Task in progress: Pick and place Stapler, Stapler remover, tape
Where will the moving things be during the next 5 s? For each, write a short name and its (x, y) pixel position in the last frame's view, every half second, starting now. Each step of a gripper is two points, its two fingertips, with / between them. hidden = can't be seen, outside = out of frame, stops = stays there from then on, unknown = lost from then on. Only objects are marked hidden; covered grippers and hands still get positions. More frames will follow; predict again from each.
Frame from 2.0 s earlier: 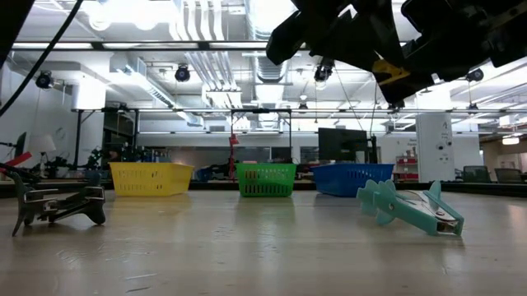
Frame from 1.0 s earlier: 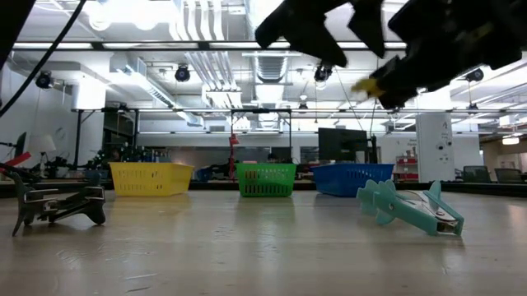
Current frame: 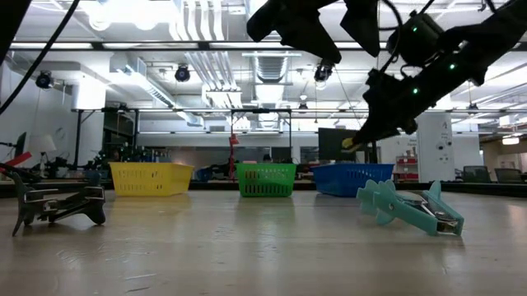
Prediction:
teal staple remover: (418, 209) (418, 209) (418, 209) (418, 209) (418, 209) (418, 209) (418, 209) (418, 209) (412, 196) (347, 155) (247, 126)
robot's left gripper: (333, 58)/(369, 51) (333, 59)/(369, 52) (331, 61)/(367, 55) (328, 81)/(363, 77) (354, 131)/(372, 130) (378, 148)/(385, 161) (391, 160)/(397, 172) (395, 191)/(398, 201) (394, 194)/(394, 194) (340, 144)/(340, 144) (215, 98)/(215, 99)
robot's right gripper: (354, 142)/(356, 143) (346, 167)/(350, 167) (336, 169)/(340, 169) (343, 148)/(347, 151) (358, 120)/(357, 127) stops

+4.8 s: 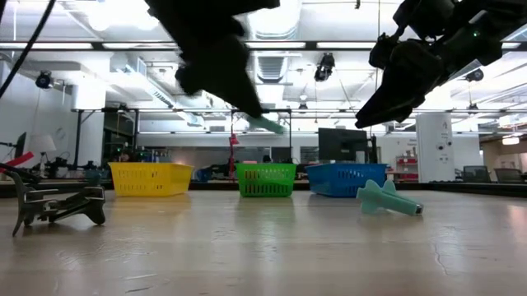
teal staple remover: (263, 123) (223, 132) (182, 142) (142, 152) hidden hidden hidden hidden hidden hidden hidden
robot's left gripper: (261, 112)/(261, 112) (173, 105)/(173, 105) (142, 134)/(143, 135) (150, 143)/(151, 143) (152, 143)/(154, 144) (166, 131)/(167, 132) (159, 142)/(156, 144) (119, 146)/(111, 141) (107, 152)/(98, 145) (106, 170)/(97, 163) (105, 174)/(97, 167)

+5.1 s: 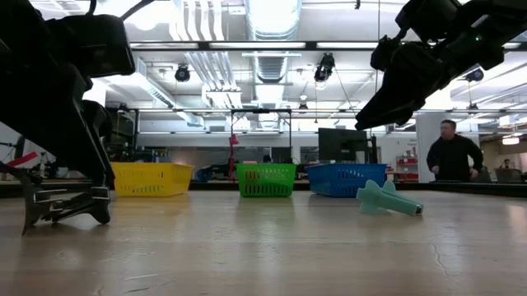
black staple remover: (66, 204) (82, 193) (98, 181) (126, 149) (159, 109) (154, 125) (136, 151) hidden hidden hidden hidden
robot's left gripper: (105, 175)/(98, 168) (100, 195)/(93, 191) (106, 191)/(106, 191) (169, 134)/(169, 134) (172, 77)/(173, 77) (167, 113)/(168, 113) (159, 141)/(162, 142) (200, 114)/(205, 113) (266, 42)/(268, 40) (289, 2)/(289, 0) (289, 2)/(289, 1)
robot's right gripper: (357, 121)/(357, 128) (357, 121)/(356, 128) (357, 121)/(357, 128) (357, 121)/(357, 128) (359, 124)/(358, 131) (359, 124)/(358, 131) (358, 123)/(357, 131) (369, 117)/(366, 131) (398, 120)/(394, 139) (388, 162)/(386, 173) (388, 178)/(385, 187)

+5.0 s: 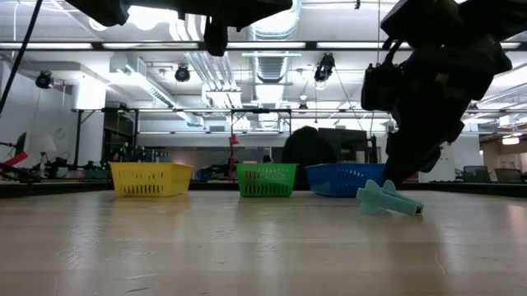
teal staple remover: (389, 200) (389, 199) (387, 191) (373, 144) (352, 39) (342, 37) (333, 29) (329, 25) (327, 25) (324, 35) (256, 83)
robot's left gripper: (289, 2)/(289, 1) (289, 5)/(290, 4) (288, 7)/(289, 6) (286, 19)/(291, 11) (292, 26)/(298, 17) (307, 32)/(313, 25) (310, 33)/(316, 25) (310, 31)/(316, 23) (314, 26)/(314, 25) (311, 32)/(311, 32) (252, 82)/(252, 82)
robot's right gripper: (388, 178)/(385, 187) (394, 186)/(392, 189) (388, 186)/(388, 186) (369, 138)/(369, 138) (353, 36)/(353, 36) (346, 31)/(346, 31) (338, 24)/(338, 24) (331, 22)/(331, 22) (331, 21)/(331, 21) (339, 30)/(337, 34) (348, 41)/(342, 52)

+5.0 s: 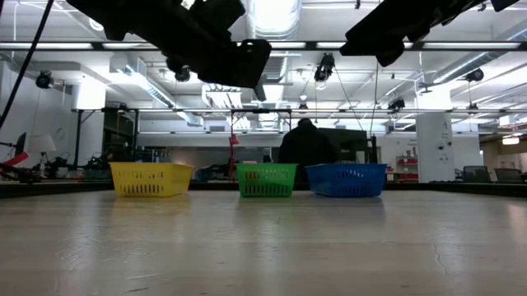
teal staple remover: (256, 83) (202, 96) (169, 132) (164, 151) hidden hidden hidden hidden hidden hidden hidden
robot's left gripper: (252, 82)/(252, 82) (206, 90)/(206, 90) (167, 133)/(168, 133) (166, 141)/(166, 141) (169, 132)/(179, 133) (243, 110)/(245, 109) (302, 60)/(302, 60) outside (236, 10)/(236, 9) (183, 32)/(182, 31) (155, 30)/(155, 29)
robot's right gripper: (348, 41)/(342, 52) (349, 40)/(343, 52) (348, 39)/(342, 50) (348, 38)/(342, 50) (347, 39)/(342, 49) (347, 48)/(343, 55) (343, 54)/(343, 54) (355, 39)/(355, 39) (384, 24)/(384, 24) (394, 34)/(394, 34) (414, 30)/(414, 30)

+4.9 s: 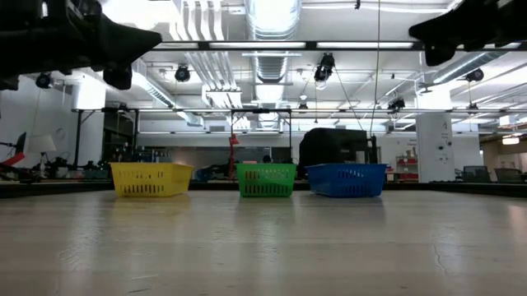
robot's left gripper: (161, 31)/(160, 30) (143, 12)/(143, 11) (143, 27)/(142, 26) (145, 43)/(144, 42) (141, 86)/(140, 85) (134, 56)/(134, 55) (126, 49)/(126, 48) stops
robot's right gripper: (407, 36)/(407, 36) (428, 28)/(428, 28) (430, 40)/(430, 40) (425, 70)/(425, 70) stops

